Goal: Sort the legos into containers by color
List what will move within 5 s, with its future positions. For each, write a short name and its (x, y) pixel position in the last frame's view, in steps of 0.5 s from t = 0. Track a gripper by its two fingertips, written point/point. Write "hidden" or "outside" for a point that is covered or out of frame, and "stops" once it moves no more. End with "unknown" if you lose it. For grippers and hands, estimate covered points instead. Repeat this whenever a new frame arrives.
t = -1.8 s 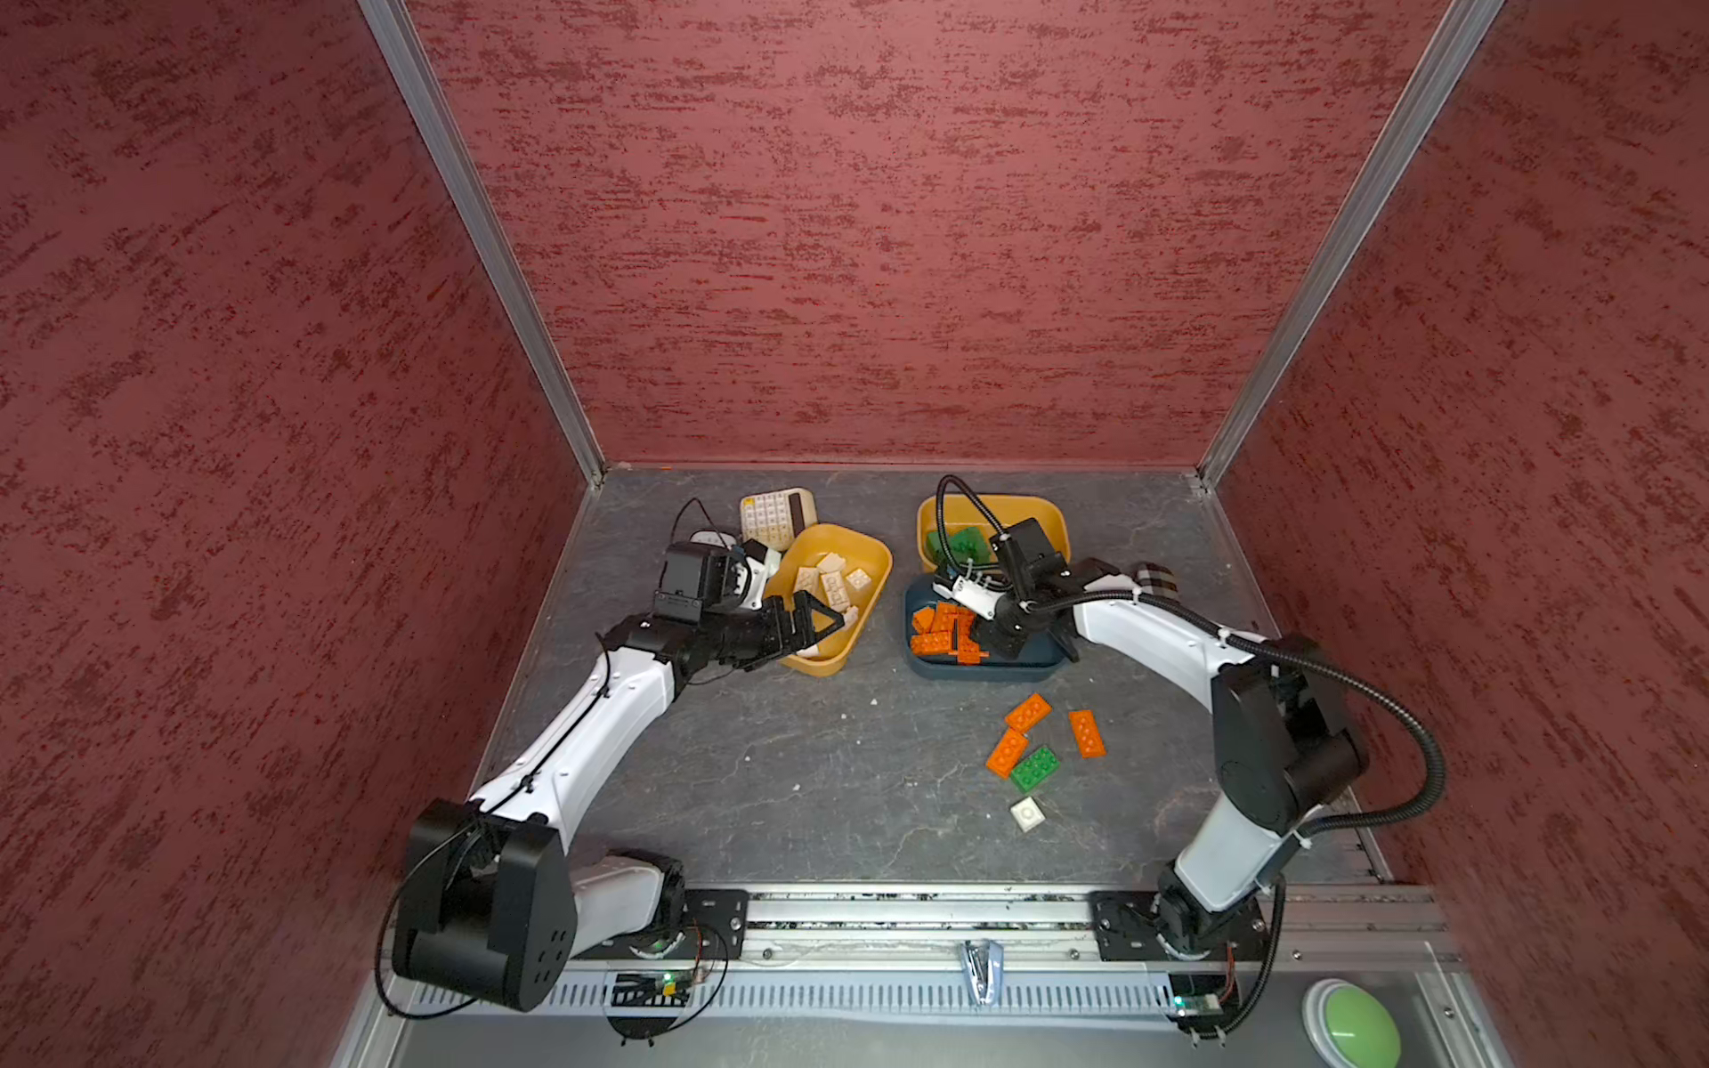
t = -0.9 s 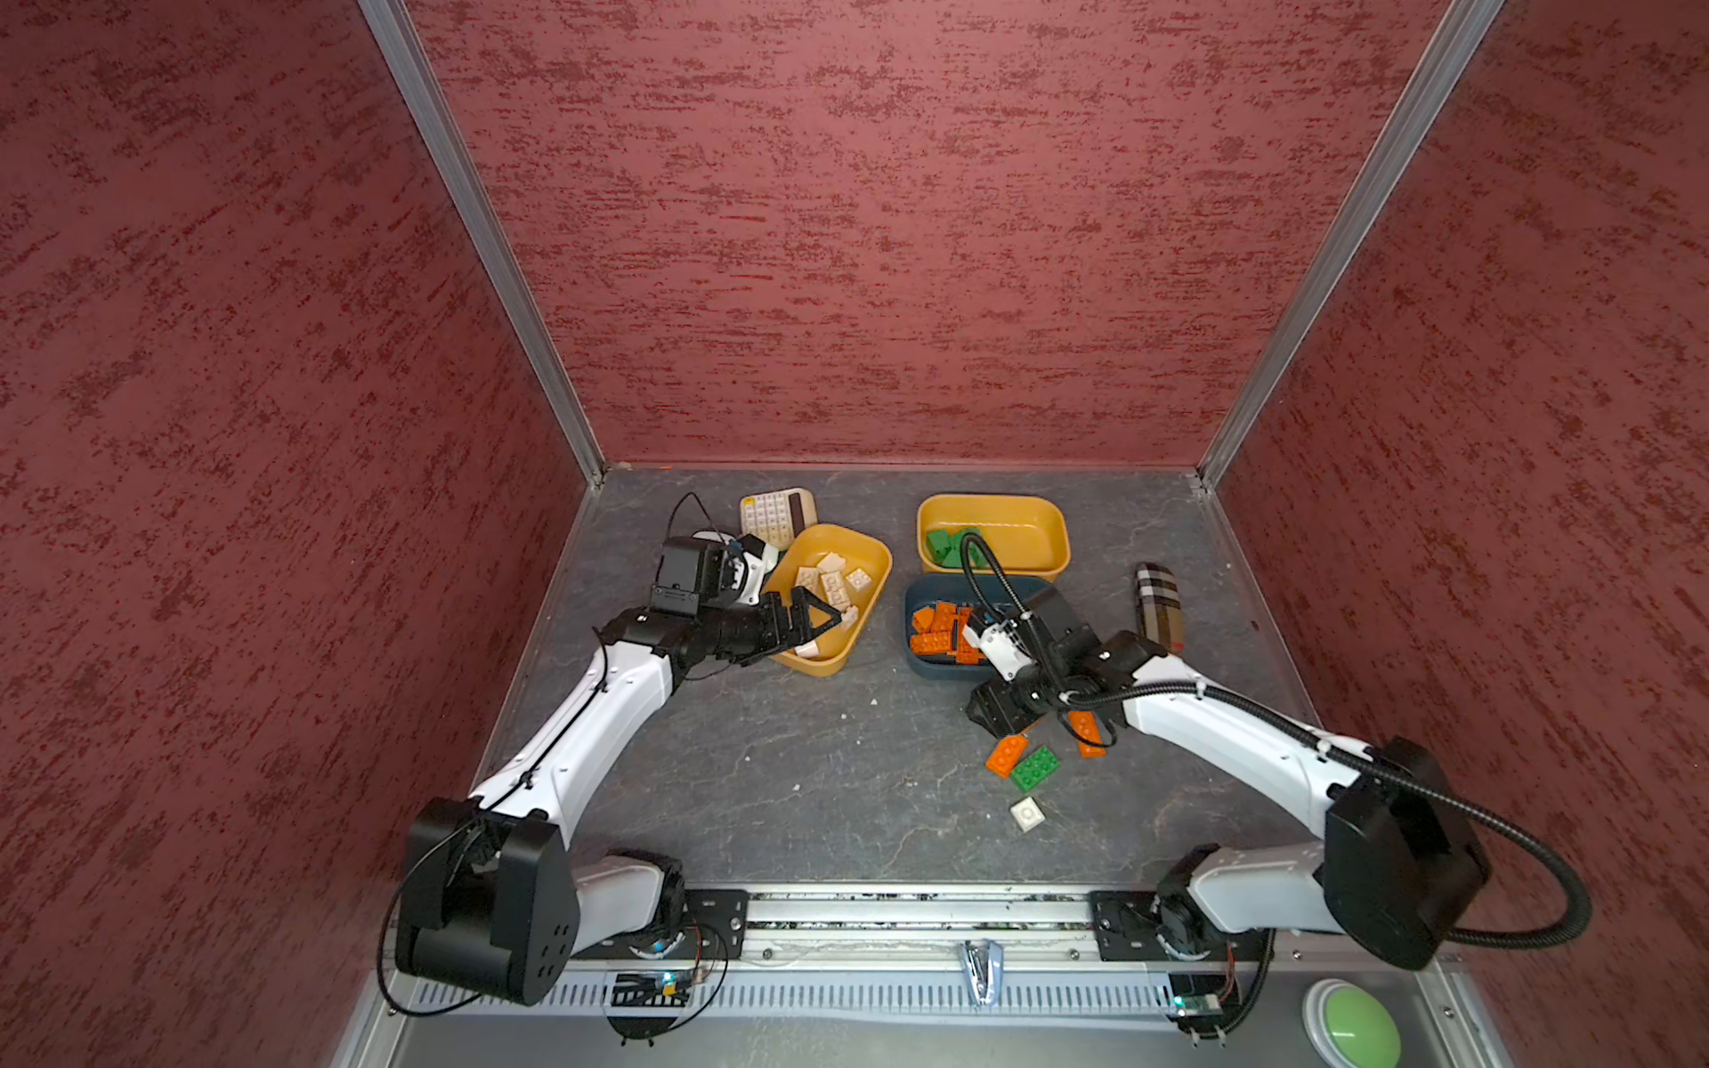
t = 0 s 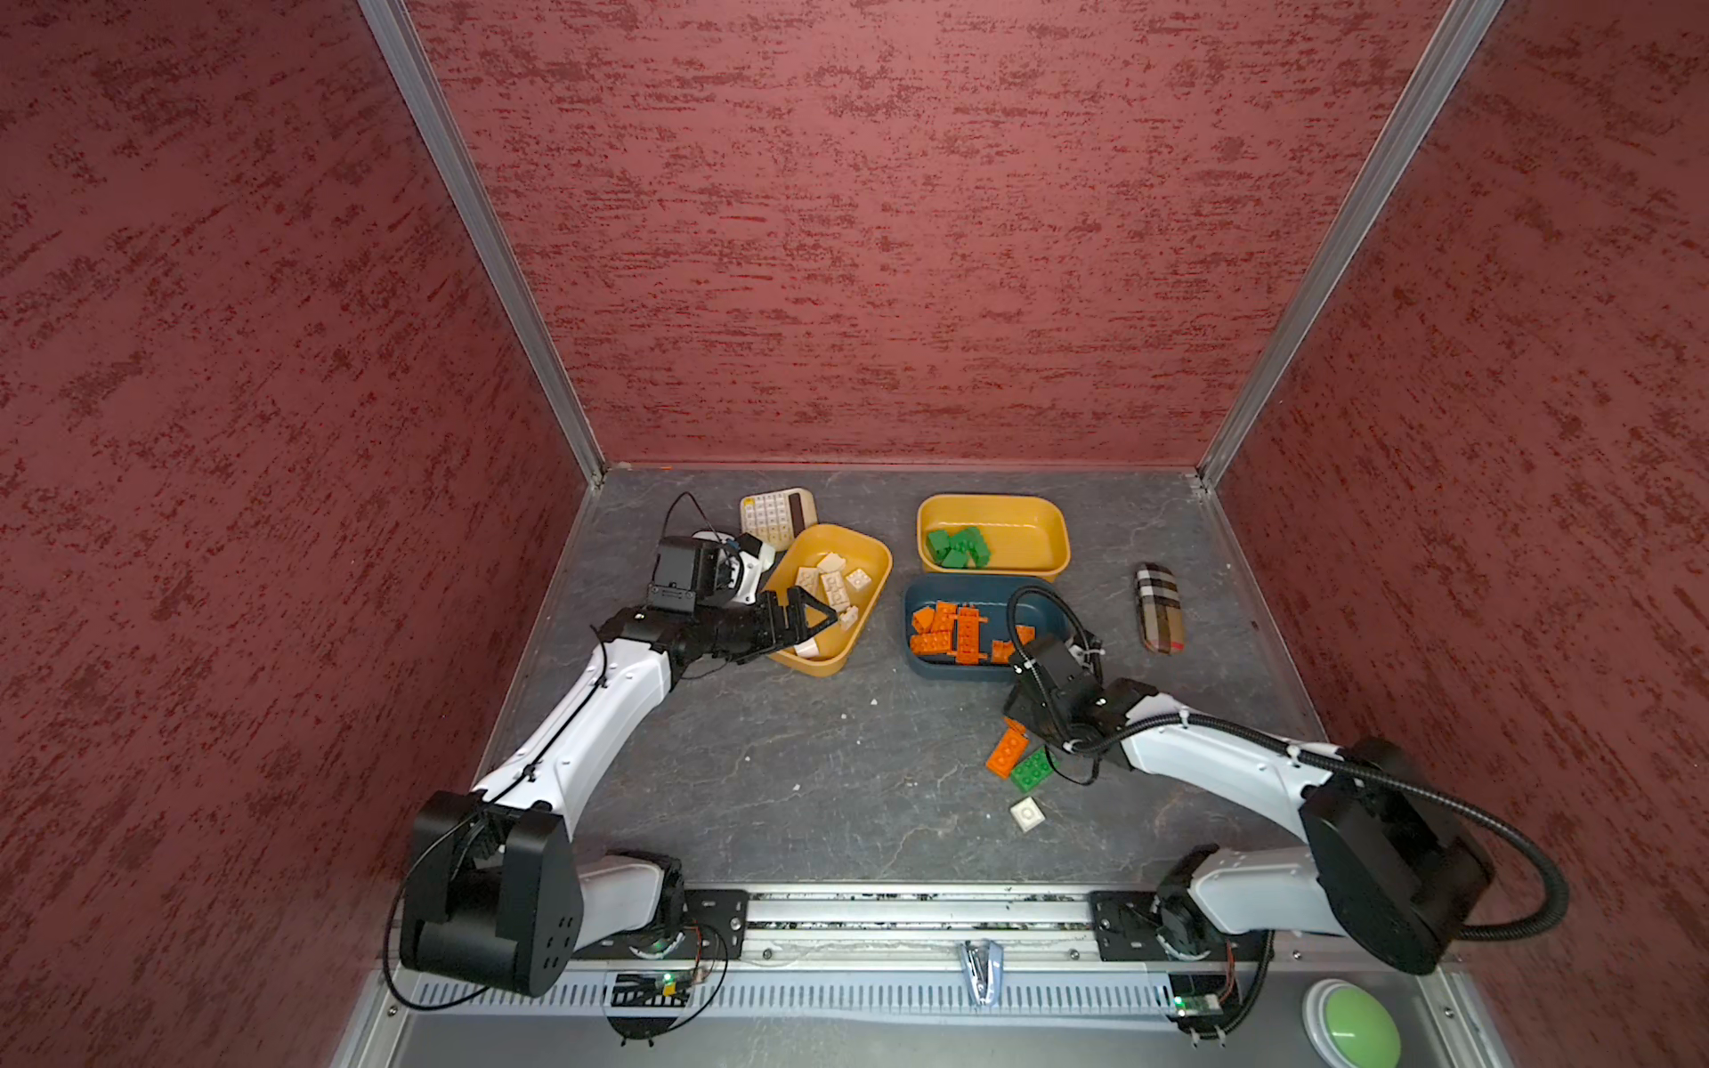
robot's right gripper: (1015, 696)/(1048, 717) (1023, 696)/(1052, 713) (1034, 712)/(1064, 725) (1040, 713)/(1059, 721) (1037, 600)/(1056, 608) (992, 594)/(1010, 597) (995, 603)/(1031, 610) (1003, 722)/(1049, 737) (989, 730)/(1030, 745) (977, 745)/(1017, 758) (970, 746)/(998, 749)

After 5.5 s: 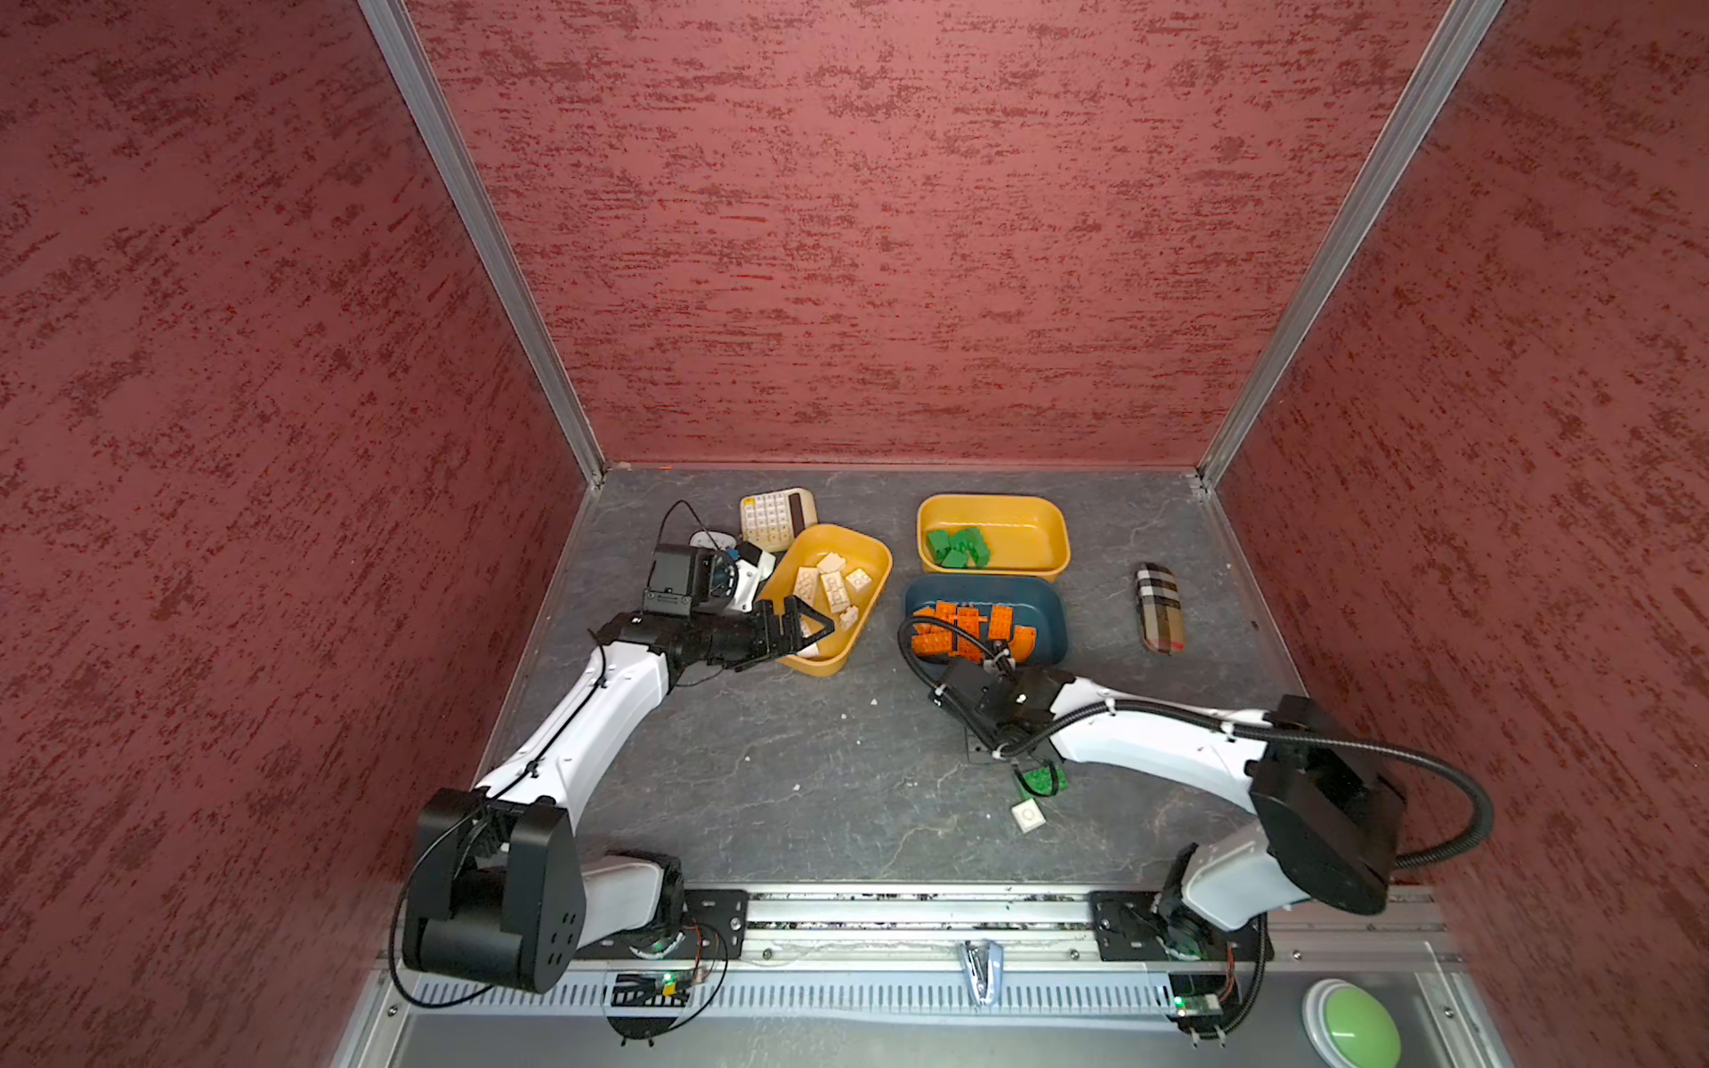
orange lego brick: hidden (1087, 732) (1087, 732) (1087, 732) (1086, 730) (1084, 724) hidden (1026, 625) stops
robot's left gripper: (789, 642)/(831, 627) (804, 642)/(846, 628) (803, 643)/(845, 628) (803, 643)/(845, 627) (805, 643)/(848, 628) (808, 639)/(851, 625) (823, 636)/(866, 623) (822, 637)/(865, 623) (821, 637)/(863, 623) (813, 636)/(856, 622) (805, 637)/(848, 622)
robot's right gripper: (992, 735)/(1012, 734) (1031, 603)/(1050, 606) (992, 611)/(1024, 617) (1046, 669)/(1089, 679) (1071, 729)/(1105, 737) (1067, 675)/(1087, 680) (1025, 606)/(1044, 608) (1025, 633)/(1070, 641) (1028, 747)/(1077, 780) (1016, 764)/(1054, 797) (1023, 747)/(1042, 759)

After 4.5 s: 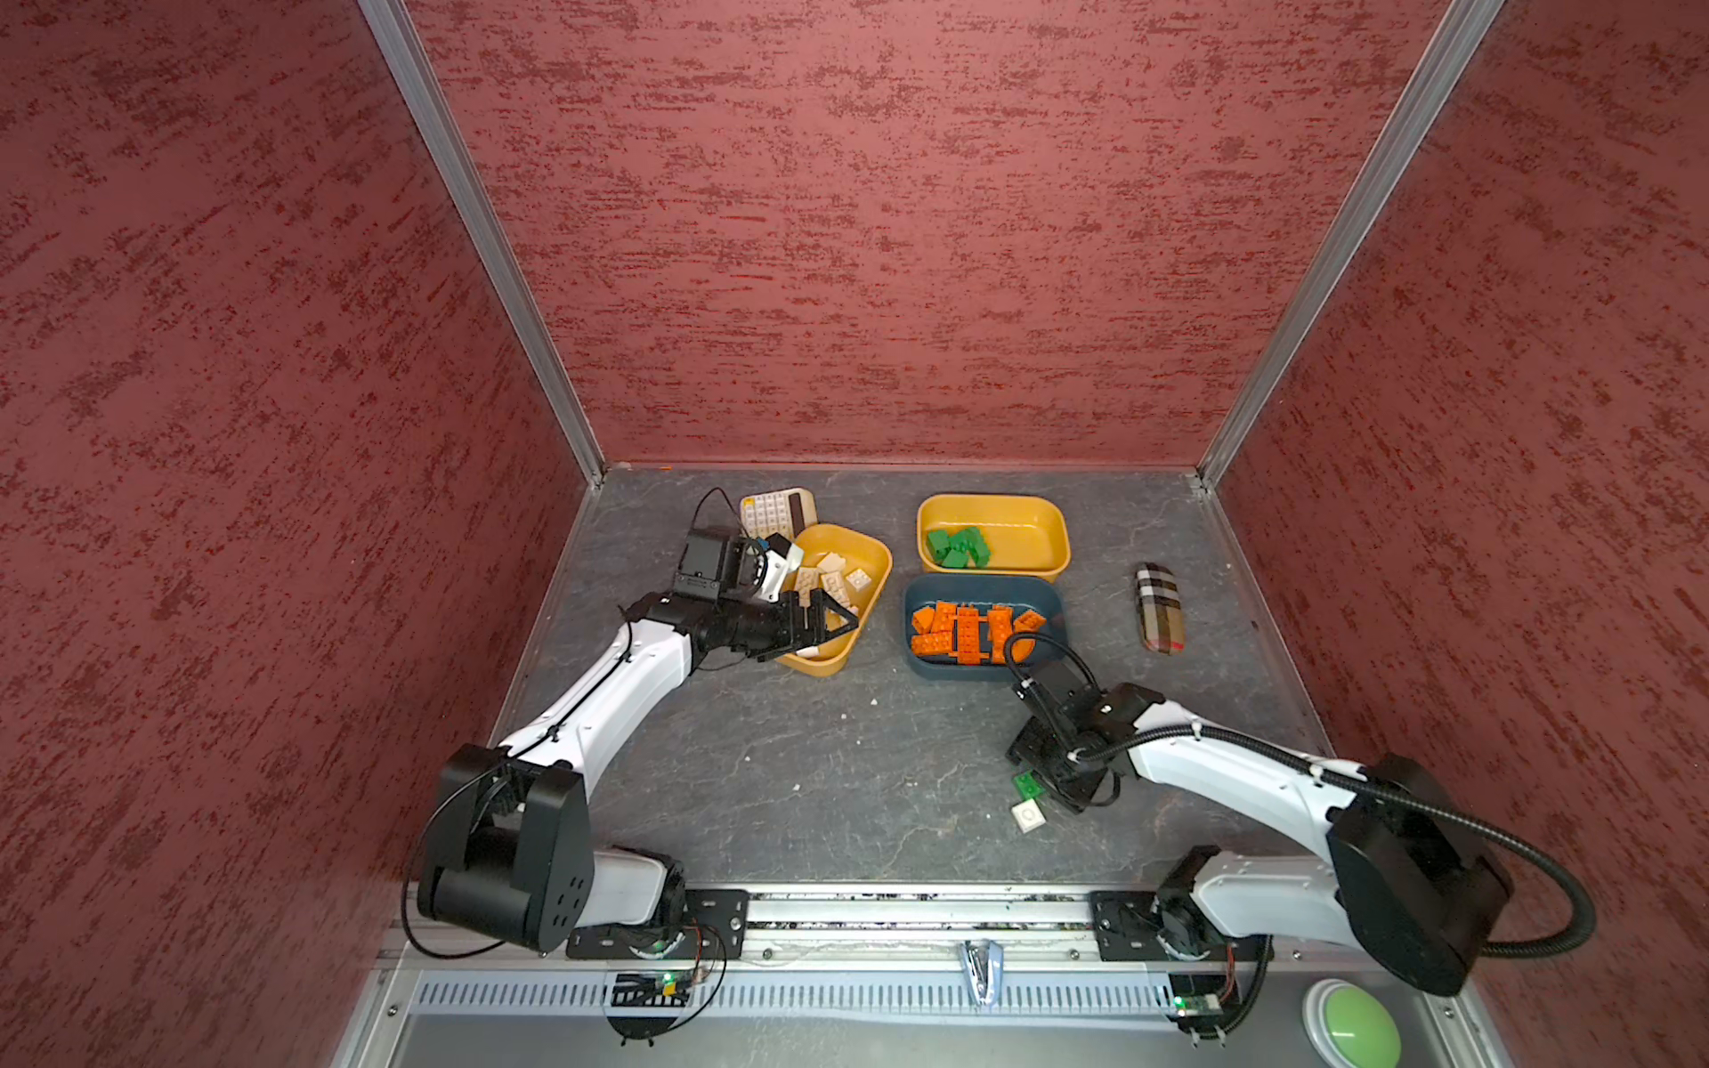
green lego brick: (1036, 780) (1031, 756) (1031, 609) (1004, 550) (1017, 552) (1033, 555) stops
small white lego brick: (1028, 814) (1028, 814) (1028, 814) (1028, 814) (1028, 814) (1028, 814) (1028, 814) hidden hidden (842, 610) (815, 614)
robot's left gripper: (812, 637)/(855, 623) (805, 637)/(848, 622) (831, 639)/(873, 626) (843, 625)/(883, 611) (841, 625)/(882, 611) (841, 630)/(882, 616) (838, 639)/(879, 625) (836, 638)/(877, 625) (803, 631)/(845, 615) (757, 624)/(798, 603) (718, 621)/(766, 597)
robot's right gripper: (1015, 762)/(1052, 793) (1022, 740)/(1041, 752) (1029, 584)/(1048, 593) (996, 520)/(1022, 528) (1001, 569)/(1045, 582) (1007, 733)/(1057, 744) (1003, 804)/(1048, 804) (1019, 819)/(1042, 817) (941, 699)/(962, 698) (831, 596)/(848, 597) (850, 579)/(893, 582)

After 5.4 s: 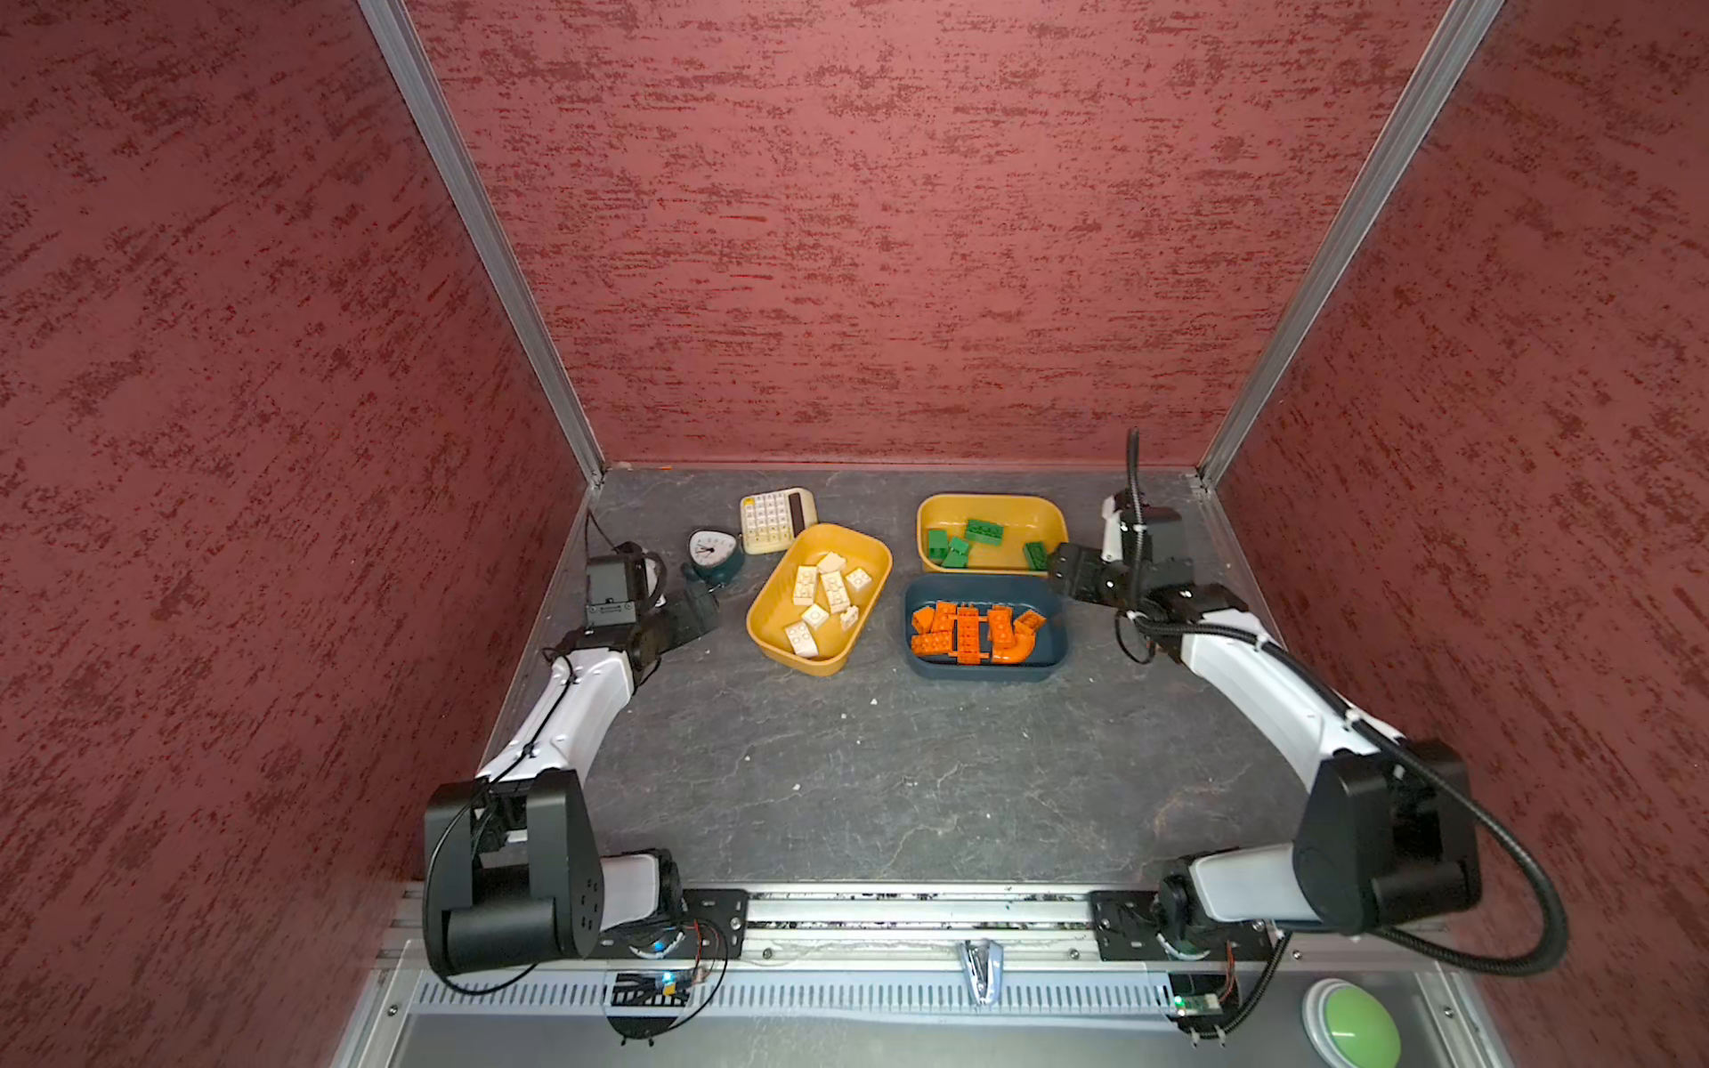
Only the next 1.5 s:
robot's left gripper: (658, 628)/(715, 601) (649, 617)/(708, 603) (660, 591)/(715, 587) (686, 582)/(739, 585)
robot's right gripper: (1045, 560)/(1104, 571) (1115, 599)/(1178, 611) (1107, 607)/(1168, 615) (1114, 593)/(1176, 602)

